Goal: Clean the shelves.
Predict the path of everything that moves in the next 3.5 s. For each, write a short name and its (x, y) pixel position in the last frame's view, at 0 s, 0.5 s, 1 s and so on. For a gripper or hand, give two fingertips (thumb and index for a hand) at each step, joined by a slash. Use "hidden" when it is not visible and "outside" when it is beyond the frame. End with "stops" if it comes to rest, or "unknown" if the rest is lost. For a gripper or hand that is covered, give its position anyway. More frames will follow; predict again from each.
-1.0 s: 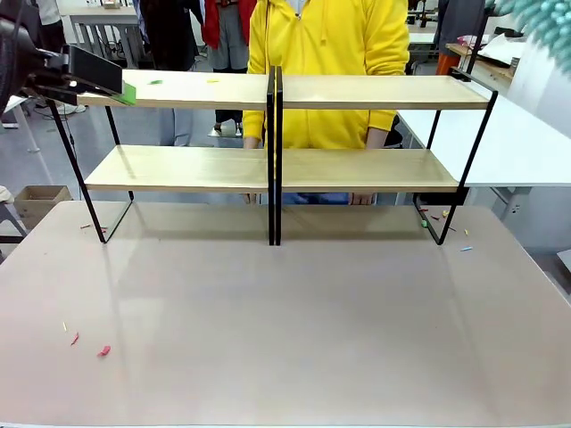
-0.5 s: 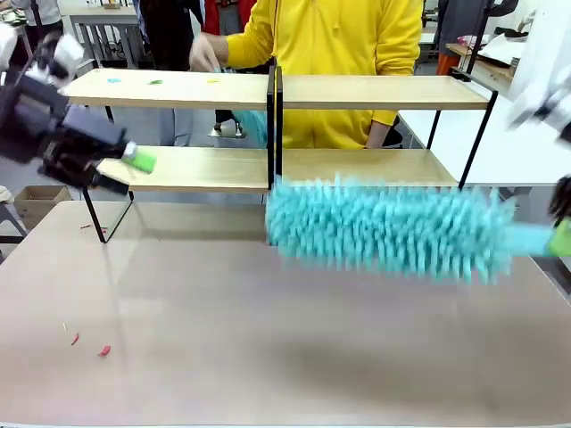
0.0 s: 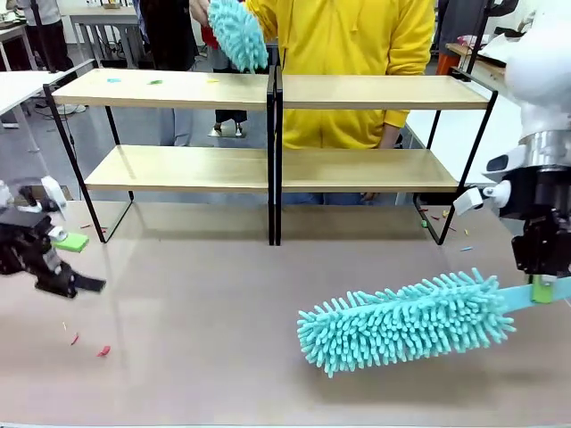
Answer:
turquoise microfiber duster: (426, 317) (420, 305) (413, 320) (410, 334) stops
turquoise microfiber duster: (232, 29) (174, 34) (119, 41) (89, 42) (126, 32) (228, 51) hidden hidden
blue paper scrap: (113, 80) (113, 80) hidden hidden (106, 243) (113, 272) stops
green paper scrap: (155, 82) (151, 83) (117, 91) hidden (134, 261) stops
hand on the left: (211, 11)/(206, 24) (179, 4)/(171, 10) outside outside outside (193, 83)/(188, 95) (252, 187)/(253, 203) (256, 187)/(254, 203)
robot's left gripper: (86, 253)/(105, 291) (91, 261)/(111, 302) (89, 258)/(109, 298) stops
robot's right gripper: (535, 302)/(539, 302) (509, 293)/(512, 294) (507, 282)/(523, 285) (534, 254)/(538, 237) (521, 256)/(529, 222) (527, 249)/(537, 218) stops

